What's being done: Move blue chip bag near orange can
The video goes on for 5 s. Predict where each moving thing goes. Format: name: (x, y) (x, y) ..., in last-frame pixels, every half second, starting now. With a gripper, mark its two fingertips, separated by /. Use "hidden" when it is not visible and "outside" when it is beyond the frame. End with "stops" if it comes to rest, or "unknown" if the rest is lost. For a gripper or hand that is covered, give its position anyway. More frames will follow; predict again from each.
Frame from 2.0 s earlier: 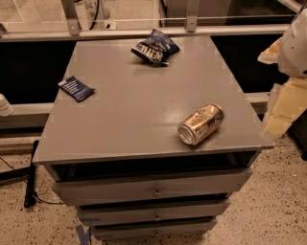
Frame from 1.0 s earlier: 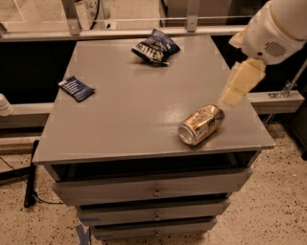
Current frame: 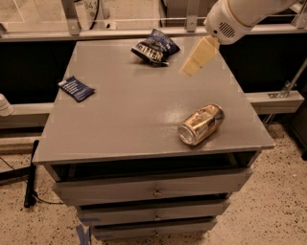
robot gripper: (184, 76)/(181, 71) (167, 72)/(164, 68) (150, 64)/(148, 59) (142, 58)/(141, 52) (141, 56)/(140, 50) (150, 48)/(150, 43) (155, 44)/(156, 39) (153, 47)/(154, 43) (153, 51)/(153, 45) (151, 55)/(151, 50) (144, 62)/(143, 57)

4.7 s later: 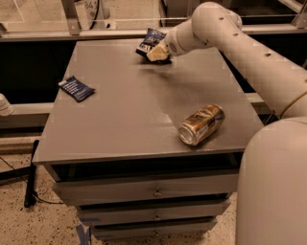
blue chip bag: (156, 46) (158, 46) (155, 46) (150, 45) (150, 44) (154, 44) (165, 45) (178, 51) (186, 71) (191, 85) (195, 89)
robot gripper: (148, 58)/(148, 54) (141, 63)/(140, 59) (141, 62)/(140, 58) (144, 58)/(144, 54) (147, 55)/(148, 50) (151, 50)/(152, 46) (162, 48)/(162, 44) (175, 53)/(175, 48) (182, 69)/(182, 64) (186, 82)/(186, 77) (188, 87)/(188, 82)

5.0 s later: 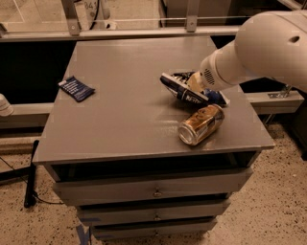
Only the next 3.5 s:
robot gripper: (188, 87)/(188, 82) (180, 90)/(180, 84) (175, 91)/(175, 84) (176, 90)/(176, 84) (184, 86)/(185, 81) (188, 83)/(189, 78) (189, 72)/(191, 68) (192, 61)/(194, 56)

